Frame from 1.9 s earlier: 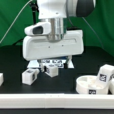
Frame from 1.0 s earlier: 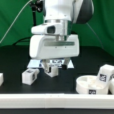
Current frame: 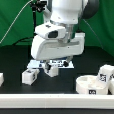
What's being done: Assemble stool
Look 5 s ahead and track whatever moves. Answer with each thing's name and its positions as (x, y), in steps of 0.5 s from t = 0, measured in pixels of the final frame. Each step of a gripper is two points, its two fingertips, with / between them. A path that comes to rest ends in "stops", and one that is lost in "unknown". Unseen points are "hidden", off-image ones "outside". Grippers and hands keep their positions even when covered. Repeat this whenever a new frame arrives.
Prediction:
white stool leg: (51, 70) (51, 70) (51, 70) (51, 70) (51, 70) (51, 70) (51, 68) (52, 64) (53, 62) (55, 61) (59, 60)
gripper: (50, 70)/(64, 67) (51, 69)/(66, 65) (45, 67)/(60, 65) (45, 68)/(60, 66) (45, 70)/(60, 67) (45, 72)/(59, 69) (48, 72)/(56, 71) (49, 68)/(57, 67) (50, 61)/(58, 60) (51, 63)/(59, 62) (54, 61)/(64, 61)

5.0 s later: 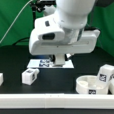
white stool leg: (59, 60) (61, 61) (63, 61) (63, 61) (66, 59) (75, 57) (79, 60) (82, 64) (82, 66) (83, 68) (84, 69)
gripper: (54, 61)/(64, 61) (55, 60)/(65, 60) (58, 59)/(68, 59) (58, 54)/(69, 53) (58, 54)/(69, 54) (73, 50)/(84, 49) (71, 53)/(82, 52) (78, 59)/(89, 58) (76, 61)/(87, 60) (78, 61)/(90, 60) (78, 64)/(89, 63)

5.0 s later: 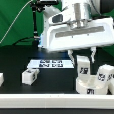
white stool leg: (84, 69) (83, 70) (82, 70) (77, 71) (74, 72) (73, 72) stops
round white stool seat: (92, 85) (91, 85) (90, 85) (85, 85) stops
white stool leg: (104, 76) (103, 76) (103, 76) (98, 76) stops
gripper: (78, 64)/(89, 63) (77, 65)/(88, 64) (76, 65)/(87, 64) (71, 66)/(82, 65) (68, 66)/(83, 65) (65, 61)/(87, 59) (65, 60)/(87, 58) (63, 60)/(85, 58) (61, 58)/(83, 54) (60, 61)/(81, 56) (62, 64)/(78, 57)

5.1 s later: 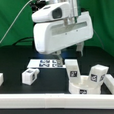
white stool leg: (73, 72) (73, 72) (73, 72) (73, 72) (74, 72) (74, 72) (79, 72) (81, 73) (86, 73) (87, 73) (88, 73)
round white stool seat: (85, 86) (85, 86) (85, 86) (85, 86) (85, 86) (84, 87) (91, 88) (93, 89) (97, 89) stops
white stool leg: (97, 77) (97, 77) (97, 77) (97, 77) (97, 77) (97, 77) (101, 81) (102, 82) (104, 83) (104, 83) (105, 83)
gripper: (62, 64)/(78, 57) (72, 67)/(77, 59) (75, 69)/(76, 61) (76, 68)/(76, 63) (75, 68)/(76, 63) (73, 67)/(78, 64) (75, 67)/(85, 65) (74, 67)/(86, 65) (80, 65)/(92, 65) (82, 65)/(91, 66) (82, 65)/(89, 67)

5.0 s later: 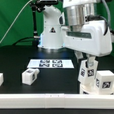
gripper: (82, 65)/(89, 67) (86, 64)/(89, 67) (86, 63)/(91, 68) (86, 59)/(98, 62) (84, 60)/(104, 61) (84, 61)/(107, 59) (83, 63)/(105, 59) (86, 64)/(104, 59) (86, 65)/(98, 60) (88, 68)/(90, 62) (89, 70)/(85, 64)

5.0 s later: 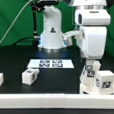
white stool leg: (90, 74) (89, 74) (89, 74) (88, 74) (88, 74) (87, 74) (85, 74) (84, 74) (85, 73) stops
white stool leg: (105, 83) (105, 83) (104, 83) (104, 83) (104, 83) (103, 82) (103, 82) (102, 83) (101, 83) (99, 83) (97, 83)
gripper: (89, 70)/(85, 64) (87, 68)/(85, 65) (85, 68)/(86, 65) (82, 68)/(89, 66) (81, 68)/(90, 66) (81, 67)/(92, 66) (82, 67)/(92, 67) (83, 66)/(92, 68) (87, 66)/(93, 68) (89, 65)/(92, 68) (91, 65)/(93, 69)

